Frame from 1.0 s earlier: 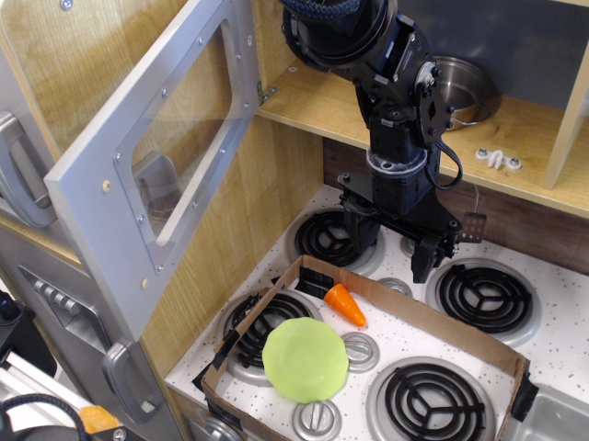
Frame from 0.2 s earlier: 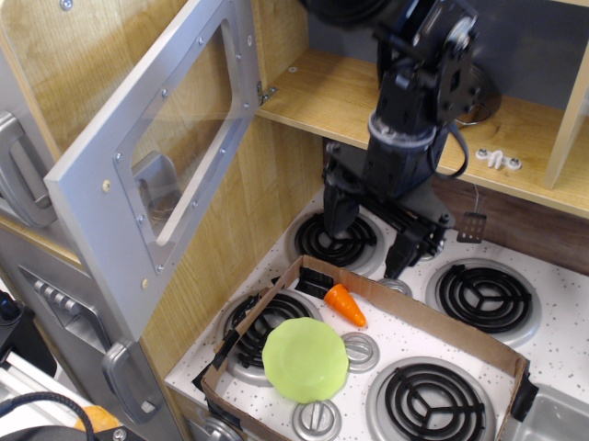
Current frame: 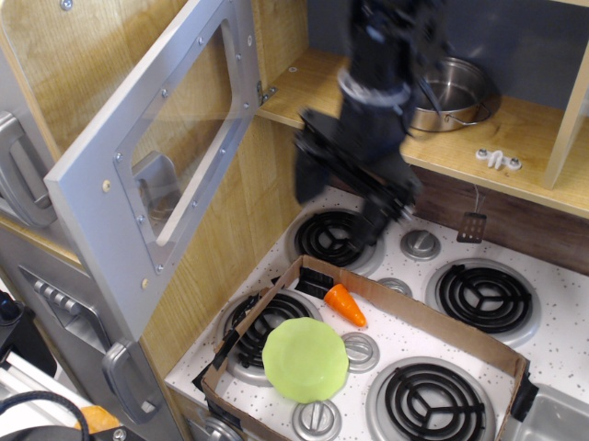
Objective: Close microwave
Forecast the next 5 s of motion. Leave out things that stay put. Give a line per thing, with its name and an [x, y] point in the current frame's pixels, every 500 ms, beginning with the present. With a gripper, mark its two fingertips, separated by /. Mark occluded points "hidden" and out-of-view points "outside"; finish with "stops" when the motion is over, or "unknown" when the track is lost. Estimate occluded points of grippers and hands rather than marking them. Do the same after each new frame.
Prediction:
gray microwave door: [168, 147] [168, 147] [168, 147] [168, 147] [168, 147] [168, 147] [190, 154] [239, 156] [271, 153] [324, 136] [376, 118]
black robot gripper: [306, 198]/[360, 245] [230, 134]/[273, 185] [180, 83]/[206, 140] [148, 41]/[166, 100] [109, 12]/[120, 74] [77, 42]/[84, 101] [93, 86]/[103, 141] [145, 96]/[168, 143] [211, 109]/[241, 150] [260, 101]/[293, 140] [310, 92]/[344, 130]

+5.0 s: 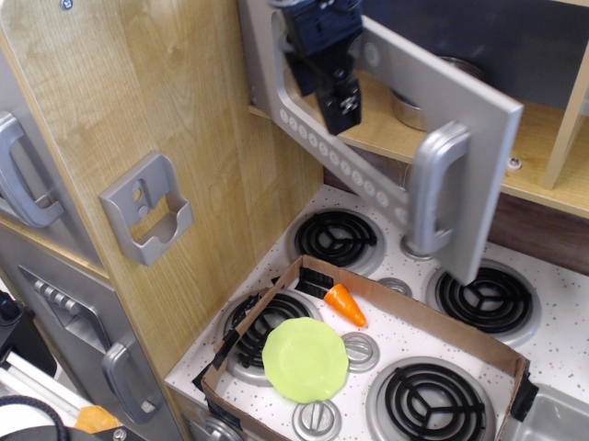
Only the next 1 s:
gray microwave door: [376, 118] [398, 93] [409, 76]
black robot gripper: [310, 92]/[344, 130] [343, 74]/[377, 110] [363, 64]/[399, 99]

